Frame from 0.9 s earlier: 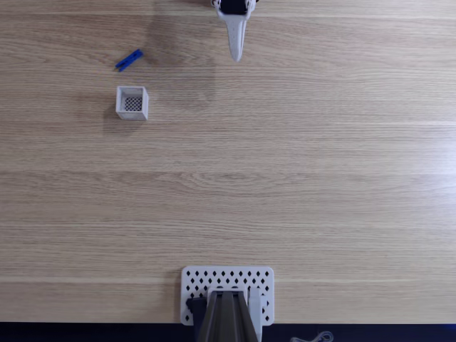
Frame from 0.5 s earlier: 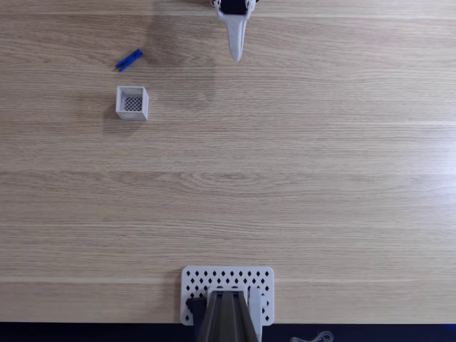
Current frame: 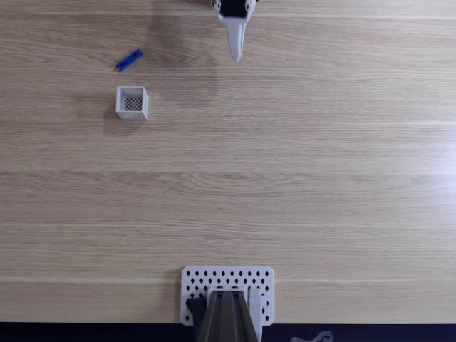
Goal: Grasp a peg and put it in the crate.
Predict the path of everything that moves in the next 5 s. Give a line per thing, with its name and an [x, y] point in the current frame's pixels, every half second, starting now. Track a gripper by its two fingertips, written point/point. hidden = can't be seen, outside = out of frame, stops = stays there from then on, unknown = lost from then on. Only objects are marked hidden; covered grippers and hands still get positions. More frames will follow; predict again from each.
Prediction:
blue clothes peg: [129, 61] [129, 61] [129, 61] [129, 61] [127, 61] [121, 64] [115, 66] [114, 72] [119, 86] [128, 99] [135, 98]
gripper: [238, 56]/[238, 56] [228, 59]/[228, 59] [172, 56]/[172, 56] [130, 49]/[134, 53] [139, 50]/[147, 59] [136, 52]/[144, 61] [135, 59]/[137, 61] [123, 68]/[126, 70] [134, 87]/[137, 88] [133, 92]/[137, 94] [133, 91]/[135, 92]

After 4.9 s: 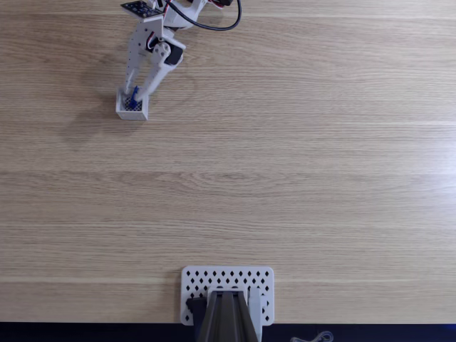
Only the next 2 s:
gripper: [132, 92]/[140, 97] [152, 85]/[152, 85] [223, 72]/[223, 72] [236, 60]/[236, 60] [236, 55]/[236, 55]

